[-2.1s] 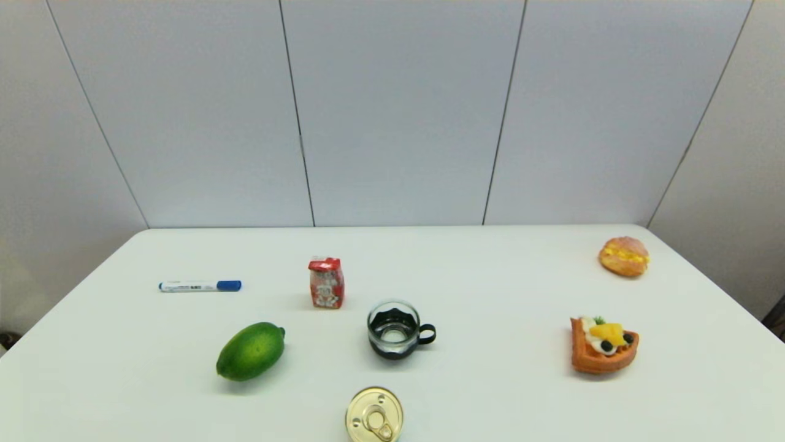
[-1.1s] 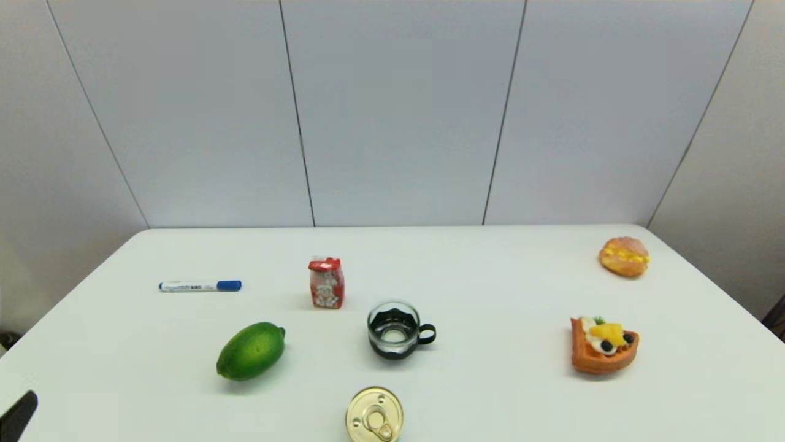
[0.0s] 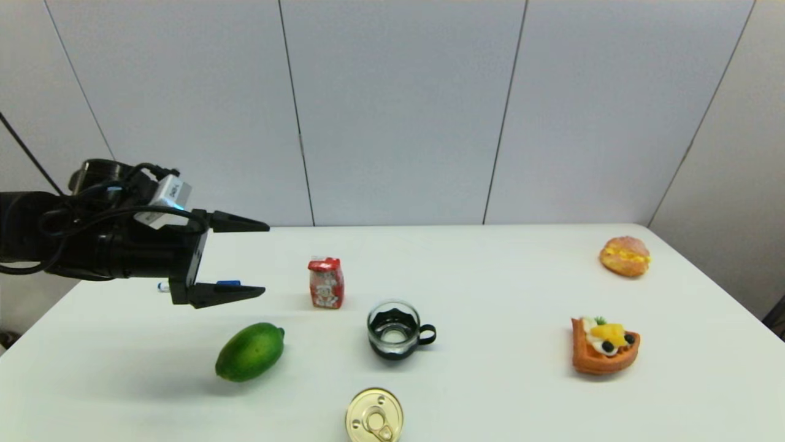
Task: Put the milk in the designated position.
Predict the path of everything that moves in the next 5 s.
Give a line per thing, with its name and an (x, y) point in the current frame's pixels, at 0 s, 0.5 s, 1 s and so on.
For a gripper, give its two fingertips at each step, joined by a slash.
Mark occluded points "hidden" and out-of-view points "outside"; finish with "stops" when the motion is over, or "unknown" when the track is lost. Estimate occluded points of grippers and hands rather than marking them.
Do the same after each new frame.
small red milk carton: (326, 282) (326, 282) (326, 282) (326, 282) (326, 282) (326, 281) (326, 274) (325, 267) (285, 240) (225, 225) (211, 241)
robot's left gripper: (268, 234)/(265, 290) (283, 267)/(269, 319) (300, 257)/(293, 298) (319, 261)/(312, 301) (325, 255)/(319, 294) (329, 258)/(323, 297) (329, 270)/(326, 289) (328, 275)/(327, 281) (289, 229)/(289, 235) (212, 221)/(212, 228) (211, 239)/(211, 246)

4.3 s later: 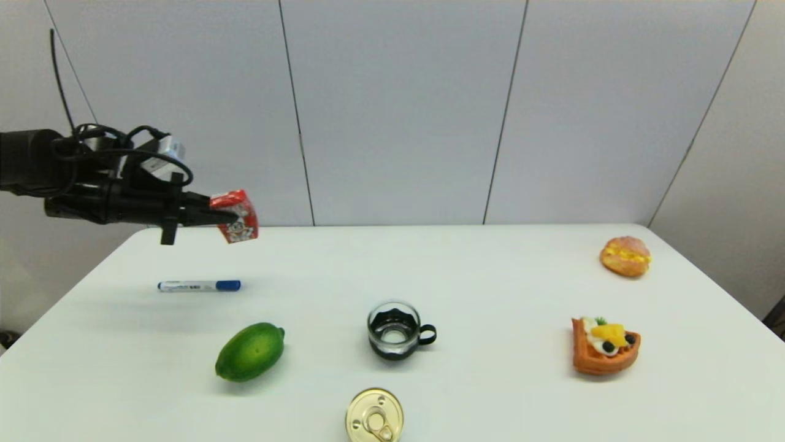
small red milk carton: (235, 216) (214, 235) (213, 247) (214, 251) stops
robot's left gripper: (236, 214)/(236, 220) (208, 232)/(209, 239) (215, 244)/(215, 251) (216, 251)/(216, 257) (217, 248)/(217, 254) (219, 244)/(219, 250) (218, 244)/(219, 257) (218, 238)/(220, 263) (216, 233)/(217, 263) (203, 213)/(203, 248) (190, 210)/(184, 254)

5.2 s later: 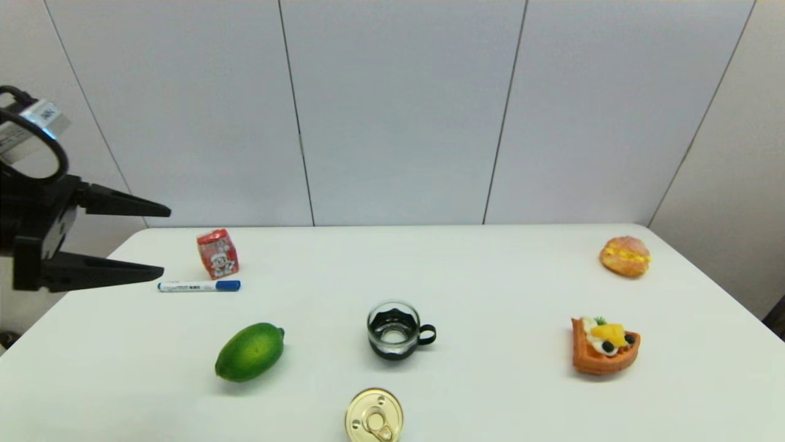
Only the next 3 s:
robot's left gripper: (169, 219)/(163, 273) (6, 303)/(40, 406) outside outside outside stops

